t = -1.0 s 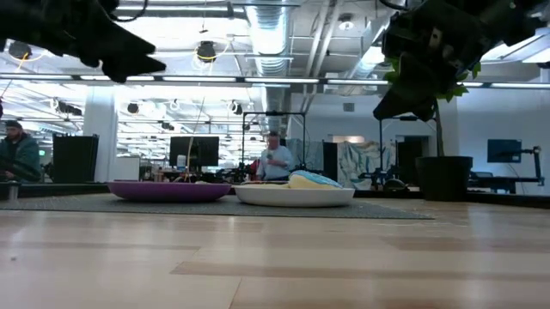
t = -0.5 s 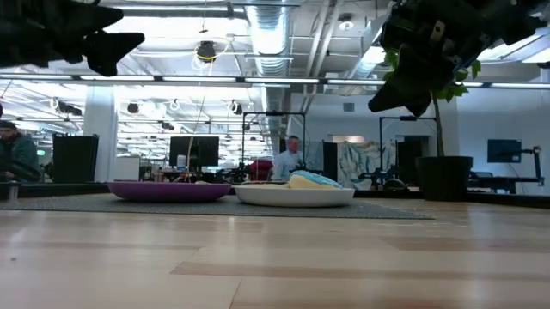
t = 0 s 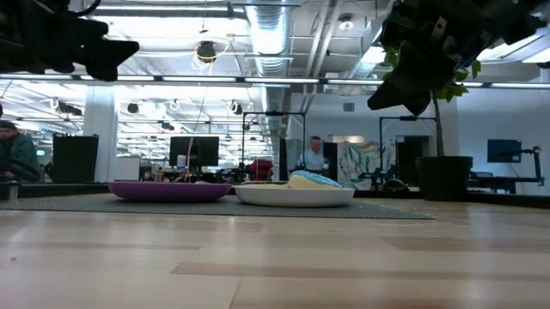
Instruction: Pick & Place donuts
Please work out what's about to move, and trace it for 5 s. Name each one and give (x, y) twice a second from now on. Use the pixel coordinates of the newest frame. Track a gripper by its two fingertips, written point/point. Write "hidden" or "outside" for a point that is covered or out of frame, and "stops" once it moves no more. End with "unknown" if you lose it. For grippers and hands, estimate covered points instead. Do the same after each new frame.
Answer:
robot's left gripper: (137, 44)/(109, 28) (142, 53)/(115, 38) (145, 69)/(119, 54) (149, 86)/(133, 66) stops
robot's right gripper: (370, 108)/(370, 108) (369, 109)/(369, 109) (366, 100)/(366, 101) (387, 95)/(387, 95) (408, 92)/(408, 92) (434, 75)/(434, 75) (432, 85)/(432, 85) stops

